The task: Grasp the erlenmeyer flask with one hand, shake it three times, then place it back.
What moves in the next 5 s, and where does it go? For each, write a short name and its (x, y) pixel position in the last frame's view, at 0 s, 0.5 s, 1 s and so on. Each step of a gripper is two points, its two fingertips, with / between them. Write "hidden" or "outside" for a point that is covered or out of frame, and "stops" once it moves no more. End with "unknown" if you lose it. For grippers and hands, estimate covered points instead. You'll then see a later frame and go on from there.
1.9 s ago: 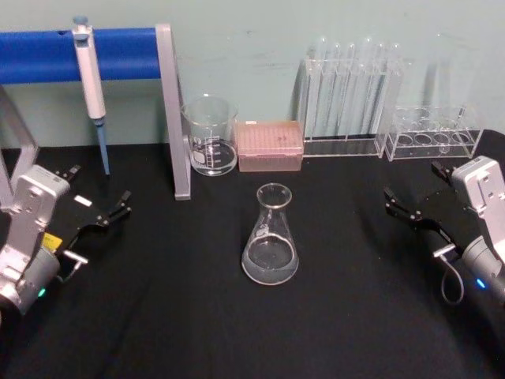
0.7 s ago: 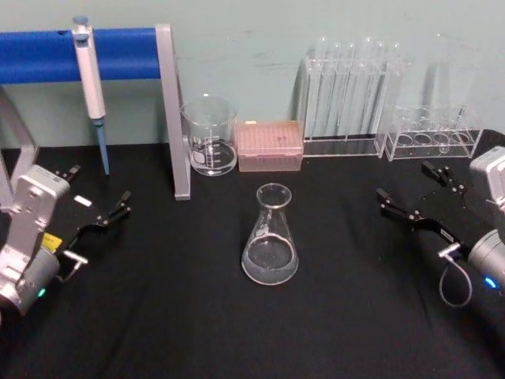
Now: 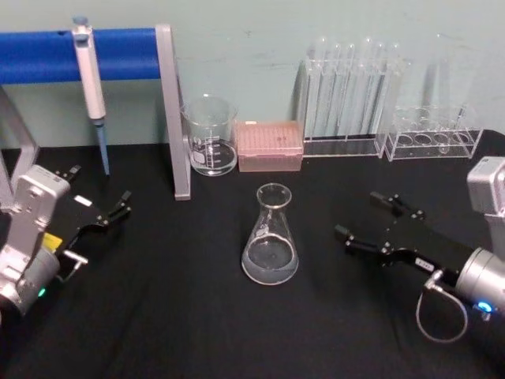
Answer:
glass erlenmeyer flask: (271, 238) (271, 238) (271, 238) (271, 238) (271, 238) (271, 238) (271, 238) (271, 238) (271, 238) (284, 211) (295, 185)
robot's right gripper: (342, 231)/(376, 199) (304, 243)/(335, 209) (283, 237)/(313, 203) (267, 230)/(297, 196) (254, 225)/(284, 191) (246, 224)/(276, 190) (247, 223)/(276, 190) (253, 216)/(270, 196) (256, 213)/(270, 198) (270, 180)/(285, 165) (282, 153)/(299, 139)

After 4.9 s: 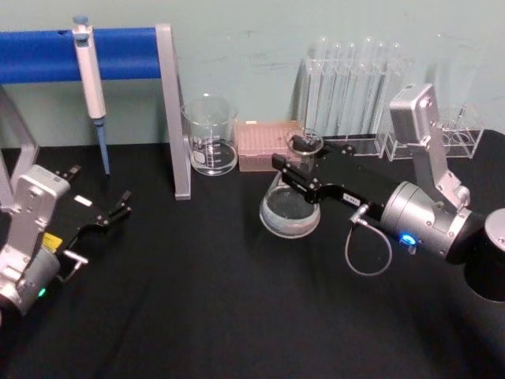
glass erlenmeyer flask: (294, 188) (299, 174) (297, 178) (295, 182) (287, 190) (265, 210) (242, 238) (230, 261) (232, 256) (248, 222) (286, 180)
robot's right gripper: (281, 157)/(297, 143) (286, 144)/(303, 130) (285, 149)/(302, 135) (283, 152)/(300, 138) (276, 159)/(292, 144) (249, 181)/(264, 164) (222, 213)/(233, 191) (207, 243)/(216, 218) (208, 243)/(217, 218) (230, 192)/(244, 173) (275, 148)/(293, 135)

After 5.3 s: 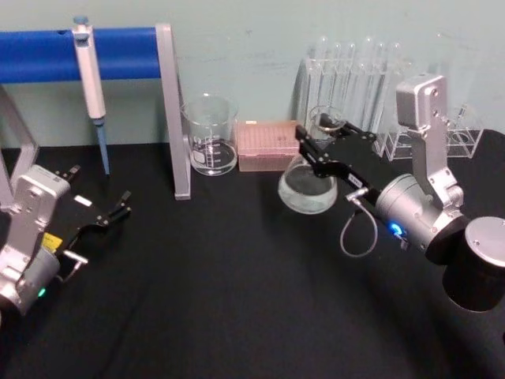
glass erlenmeyer flask: (312, 164) (349, 153) (354, 153) (325, 165) (286, 190) (259, 217) (245, 238) (244, 238) (260, 209) (288, 180) (316, 165)
robot's right gripper: (304, 132)/(325, 123) (344, 120)/(366, 114) (350, 119)/(372, 115) (317, 131)/(338, 123) (271, 161)/(288, 146) (241, 191)/(254, 171) (227, 213)/(238, 190) (226, 215)/(237, 192) (244, 181)/(259, 162) (276, 148)/(294, 135) (309, 130)/(329, 120)

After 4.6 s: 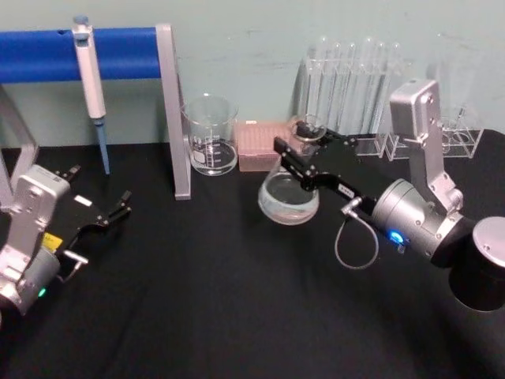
glass erlenmeyer flask: (294, 174) (322, 163) (346, 153) (350, 154) (339, 157) (314, 171) (290, 189) (277, 202) (273, 211) (267, 224) (267, 231)
robot's right gripper: (282, 143)/(301, 131) (317, 126)/(338, 118) (342, 120)/(364, 114) (347, 120)/(370, 114) (334, 124)/(355, 118) (304, 138)/(324, 128) (274, 164)/(290, 149) (262, 174)/(277, 158) (257, 185)/(272, 169) (251, 200)/(265, 184) (250, 207)/(263, 191)

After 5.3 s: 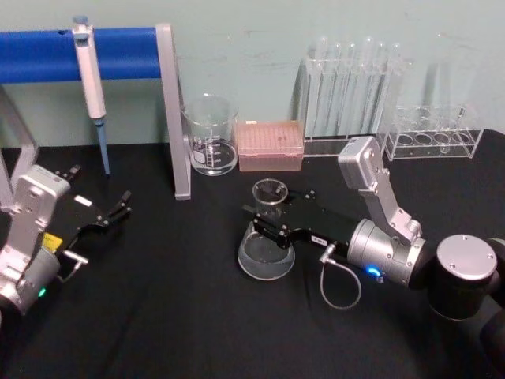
robot's right gripper: (250, 209)/(264, 193) (252, 214)/(266, 198) (253, 214)/(267, 199) (248, 220)/(271, 194) (245, 225)/(275, 190) (259, 232)/(288, 196) (287, 237)/(315, 199) (307, 220)/(337, 183) (325, 156)/(367, 136) (328, 158)/(372, 145) (326, 174)/(369, 162)

